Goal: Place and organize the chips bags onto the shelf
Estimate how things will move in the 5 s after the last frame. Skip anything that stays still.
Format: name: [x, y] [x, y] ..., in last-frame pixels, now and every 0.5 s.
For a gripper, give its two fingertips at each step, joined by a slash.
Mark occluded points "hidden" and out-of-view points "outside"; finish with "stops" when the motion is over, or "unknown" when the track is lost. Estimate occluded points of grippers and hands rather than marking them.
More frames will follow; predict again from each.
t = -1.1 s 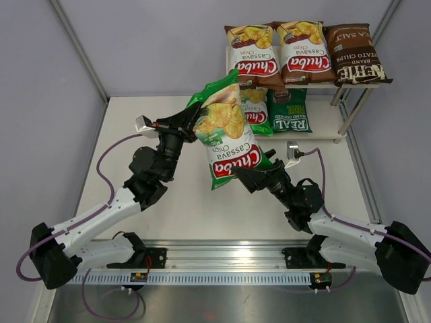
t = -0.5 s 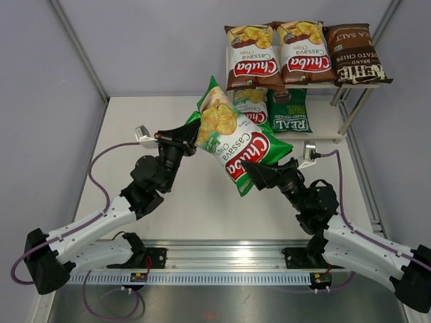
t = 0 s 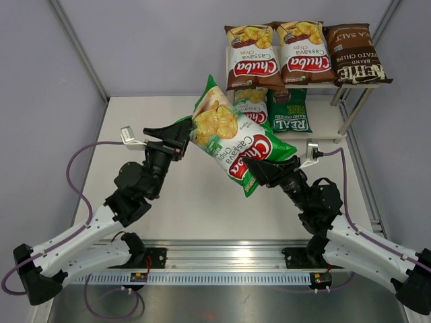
green Chuba cassava chips bag: [236, 137] [235, 147] [263, 143] [291, 129] [313, 112] [324, 106] [322, 106] [322, 107] [322, 109] [322, 113] [323, 115]
robot's left gripper: [190, 129]/[191, 118] [151, 151]/[162, 137] [147, 166]/[172, 163] [145, 182]/[170, 186] stops
robot's right gripper: [244, 156]/[246, 150] [242, 160]/[247, 158] [266, 154]/[270, 156] [291, 139]/[294, 144] [312, 119]/[313, 125] [326, 106]/[325, 112] [324, 115]/[323, 122] [325, 110]/[325, 117] [323, 117]/[323, 123] [321, 121]/[320, 131] [321, 130]/[322, 139]

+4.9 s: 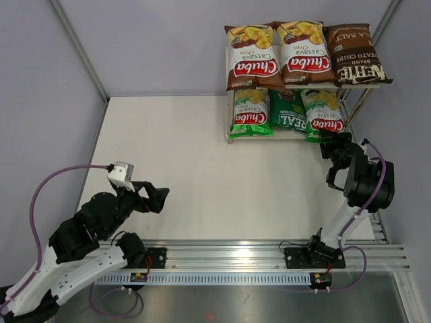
robot's left gripper: [144, 183]/[168, 188] [144, 183]/[168, 188] [144, 183]/[168, 188] [143, 183]/[167, 188] [143, 183]/[166, 188] [137, 181]/[162, 183] [112, 176]/[137, 167] [112, 176]/[137, 169] [111, 181]/[138, 181] [110, 190]/[138, 190] unknown
robot's right gripper: [321, 129]/[322, 140] [323, 126]/[323, 131] [318, 123]/[318, 128] [324, 125]/[324, 130] [323, 125]/[324, 138] [326, 128]/[329, 146] [283, 140]/[301, 147] [305, 155]/[332, 159] [316, 174]/[345, 176] [318, 179]/[347, 180] unknown

